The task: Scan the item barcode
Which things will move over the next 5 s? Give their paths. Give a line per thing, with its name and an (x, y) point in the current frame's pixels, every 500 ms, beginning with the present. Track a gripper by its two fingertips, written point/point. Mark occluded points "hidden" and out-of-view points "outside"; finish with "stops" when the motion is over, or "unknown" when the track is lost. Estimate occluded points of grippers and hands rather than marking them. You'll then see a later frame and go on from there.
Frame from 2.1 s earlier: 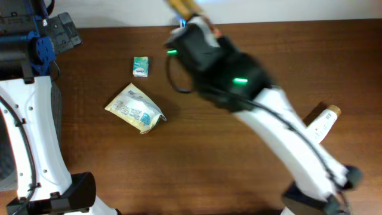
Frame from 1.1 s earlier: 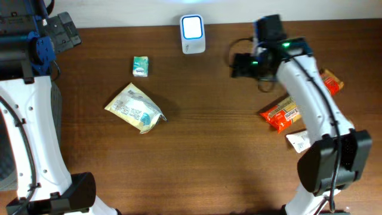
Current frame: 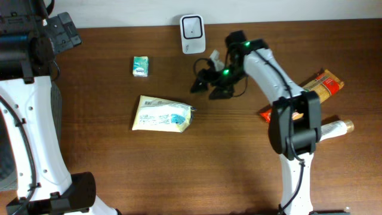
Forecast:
pale yellow snack bag: (162, 114) (165, 113) (191, 109) (194, 113) (199, 102) (197, 90) (221, 79) (218, 89) (204, 105) (203, 106) (203, 108)
robot's right gripper: (192, 91)/(208, 97) (176, 109)/(177, 109) (195, 113)/(195, 113) (201, 112)/(217, 100) (212, 110)/(212, 109) (192, 102)/(192, 102) (231, 89)/(231, 89) (207, 118)/(217, 108) (194, 106)/(217, 97) (205, 110)/(205, 110) (195, 109)/(208, 103)

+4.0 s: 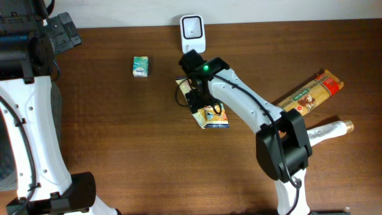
pale yellow snack bag: (204, 105) (203, 106) (203, 108) (199, 88) (207, 48) (210, 34) (263, 85) (301, 122) stops
small teal tissue pack: (140, 66) (140, 66) (140, 66) (140, 66) (140, 66) (140, 66) (140, 66) (140, 66) (140, 66) (142, 65) (151, 86)
robot's right gripper: (194, 106)/(217, 97) (205, 110)/(205, 110) (195, 109)/(208, 103) (190, 92)/(190, 92) (212, 25)/(212, 25) (216, 37)/(216, 37) (278, 71)/(278, 71) (248, 61)/(273, 69) (139, 57)/(156, 57) (145, 70)/(146, 70) (161, 86)/(175, 82)

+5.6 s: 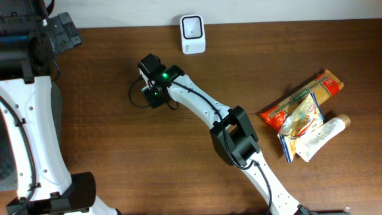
small teal tissue pack: (151, 94) (176, 98) (201, 102) (201, 106) (187, 108) (180, 100) (179, 88) (194, 67) (198, 27) hidden hidden
robot's right gripper: (150, 101)/(157, 96) (212, 102)/(220, 97) (184, 114)/(194, 102) (211, 106)/(219, 104) (187, 109)/(198, 104) (187, 110)/(188, 110) (188, 86)/(188, 86) (213, 63)/(213, 63) (207, 32)/(207, 32) (199, 26)/(199, 26) (194, 23)/(194, 23)

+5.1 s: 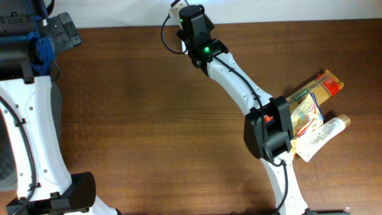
robot's left gripper: (26, 45)/(66, 29) (26, 45)/(66, 29) (26, 45)/(66, 29) (26, 45)/(66, 28) (26, 45)/(66, 29) (26, 45)/(66, 29) (26, 45)/(66, 28) (26, 45)/(66, 29) (26, 45)/(66, 29) (83, 108)/(116, 102) (93, 136)/(127, 135)
robot's right gripper: (192, 17)/(192, 17) (200, 26)/(200, 26) (198, 30)/(198, 29) (197, 38)/(197, 38) (318, 104)/(336, 112) (304, 130)/(351, 125) (298, 111)/(334, 113) (271, 128)/(302, 128) stops

